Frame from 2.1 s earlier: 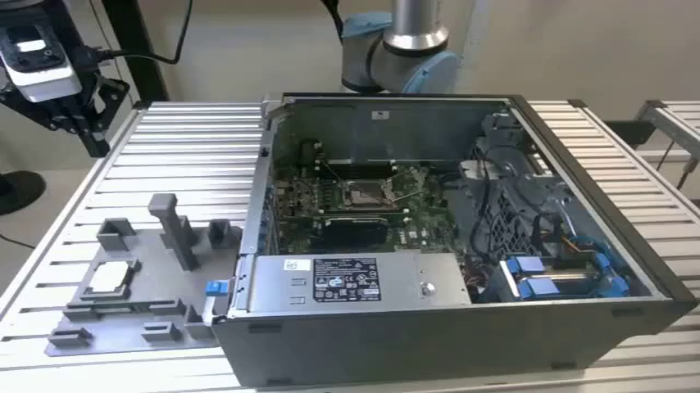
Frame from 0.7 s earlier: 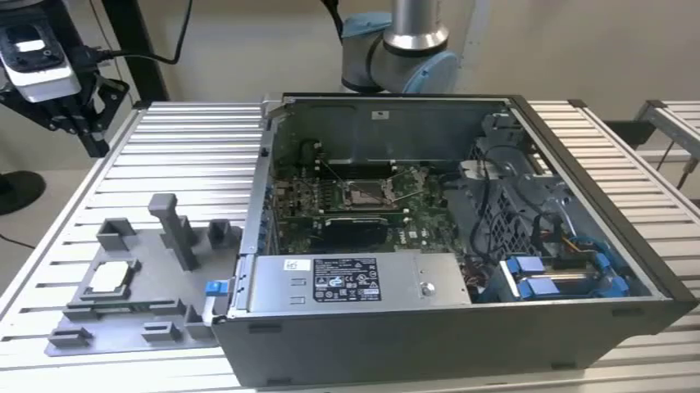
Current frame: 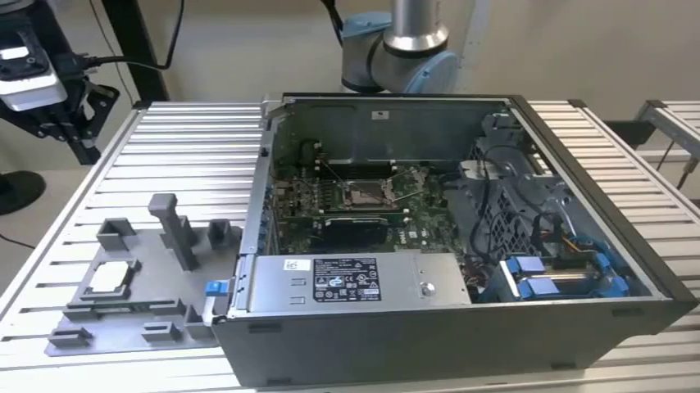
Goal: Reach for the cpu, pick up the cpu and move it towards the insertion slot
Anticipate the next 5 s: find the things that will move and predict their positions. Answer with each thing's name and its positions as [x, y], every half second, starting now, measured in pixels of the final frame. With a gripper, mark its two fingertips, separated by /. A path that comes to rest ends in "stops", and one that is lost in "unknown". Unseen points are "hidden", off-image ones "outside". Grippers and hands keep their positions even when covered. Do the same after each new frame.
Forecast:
black two-finger gripper: [85, 164]/[95, 162] [78, 169]/[88, 167] [73, 173]/[84, 171] [70, 174]/[83, 173] [67, 176]/[83, 174] [63, 177]/[82, 176] [52, 175]/[92, 174] [46, 174]/[97, 173] [42, 172]/[100, 171] [43, 175]/[101, 174] [45, 179]/[103, 178]

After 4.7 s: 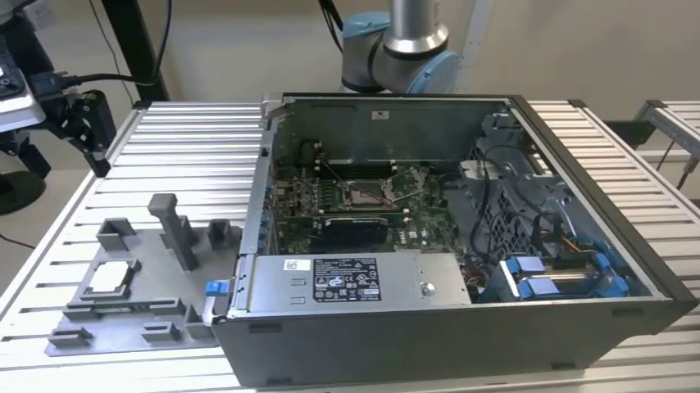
black two-finger gripper: [44, 176]/[102, 175] [46, 181]/[104, 180] [48, 187]/[105, 186] [49, 193]/[106, 191] [51, 199]/[107, 197] [52, 205]/[108, 203] [54, 211]/[109, 209] [55, 216]/[110, 214] [57, 222]/[112, 219] [59, 227]/[113, 225] [60, 233]/[115, 229]

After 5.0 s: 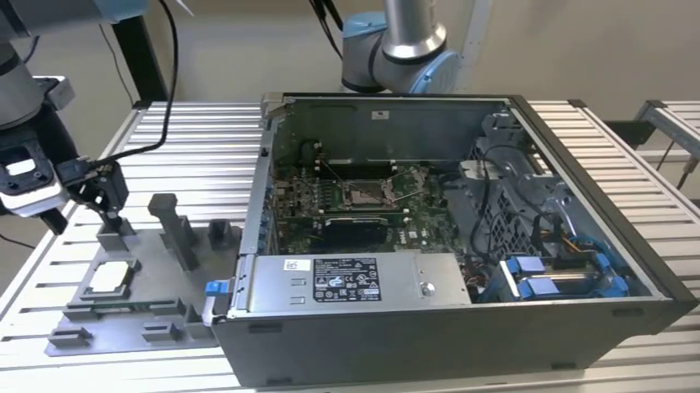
black two-finger gripper: [60, 233]/[115, 229] [62, 237]/[116, 234] [64, 242]/[117, 239] [66, 246]/[118, 243] [67, 250]/[120, 247] [69, 254]/[121, 251] [70, 258]/[122, 255] [72, 261]/[123, 258] [74, 264]/[125, 261] [76, 268]/[126, 265] [78, 273]/[128, 269]

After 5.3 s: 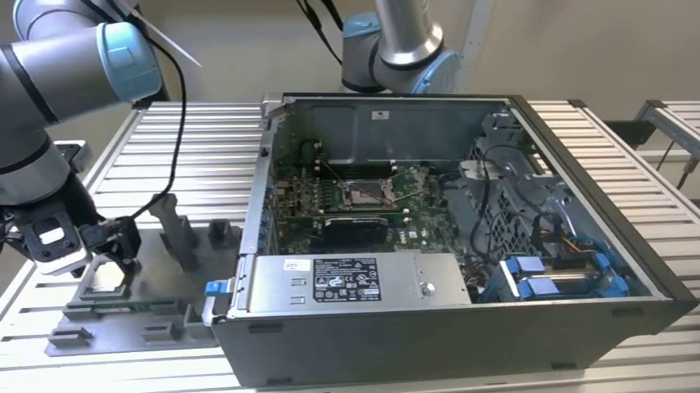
black two-finger gripper: [79, 275]/[129, 272] [80, 278]/[129, 275] [82, 280]/[129, 277] [83, 282]/[130, 278] [83, 282]/[130, 279] [83, 283]/[130, 279] [83, 283]/[130, 279] [84, 283]/[129, 279] [90, 283]/[125, 279] stops

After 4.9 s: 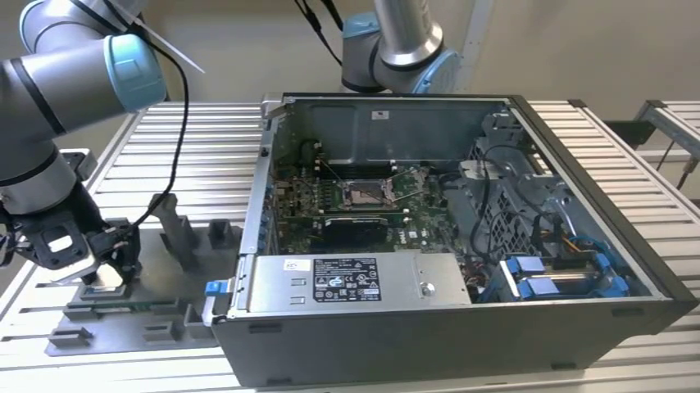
silver CPU chip: [107, 276] [107, 276] [106, 275] [102, 269] [96, 262] [92, 257] [89, 252] [86, 248] [82, 244] [78, 240] [76, 237]
black two-finger gripper: [91, 283]/[125, 279] [91, 283]/[125, 279] [90, 282]/[124, 278] [85, 276]/[120, 273] [80, 270]/[116, 267] [75, 265]/[112, 261] [71, 260]/[110, 257] [68, 256]/[107, 253] [64, 252]/[104, 248] [61, 247]/[101, 244] [58, 244]/[99, 241]

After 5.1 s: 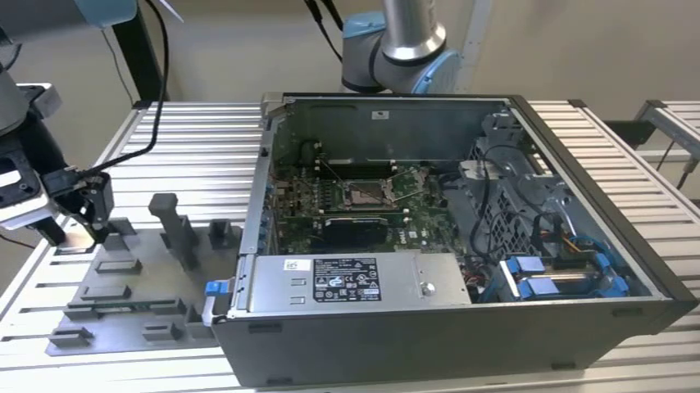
silver CPU chip: [75, 237] [72, 234] [69, 230] [65, 225] [60, 221] [56, 215] [52, 210] [49, 205] [45, 200] [42, 195] [39, 192]
black two-finger gripper: [58, 243]/[98, 240] [55, 241]/[95, 237] [51, 236]/[92, 233] [47, 230]/[89, 227] [43, 226]/[86, 223] [38, 220]/[81, 216] [34, 214]/[78, 211] [30, 209]/[74, 207] [26, 204]/[71, 202] [22, 199]/[68, 198] [20, 196]/[66, 195]

